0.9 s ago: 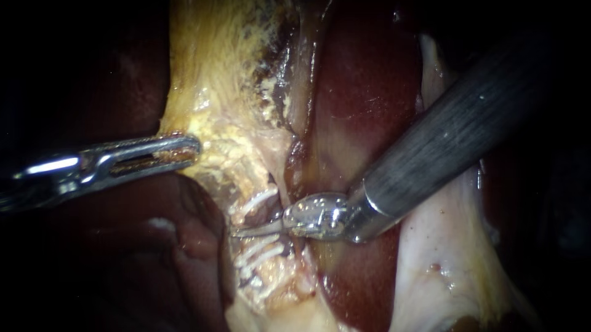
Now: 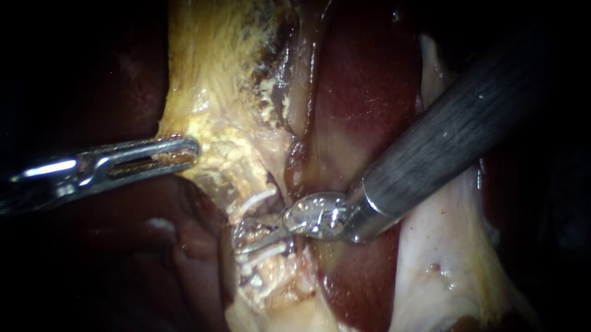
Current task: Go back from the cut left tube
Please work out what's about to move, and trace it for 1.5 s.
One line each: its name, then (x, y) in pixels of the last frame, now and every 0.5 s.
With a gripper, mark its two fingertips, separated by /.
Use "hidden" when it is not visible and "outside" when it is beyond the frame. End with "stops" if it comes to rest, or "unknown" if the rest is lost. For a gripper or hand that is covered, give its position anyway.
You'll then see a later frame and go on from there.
right gripper (surgical scissors): (236, 226)/(236, 253) (236, 230)/(241, 270) (291, 219)/(307, 266) (337, 163)/(348, 215)

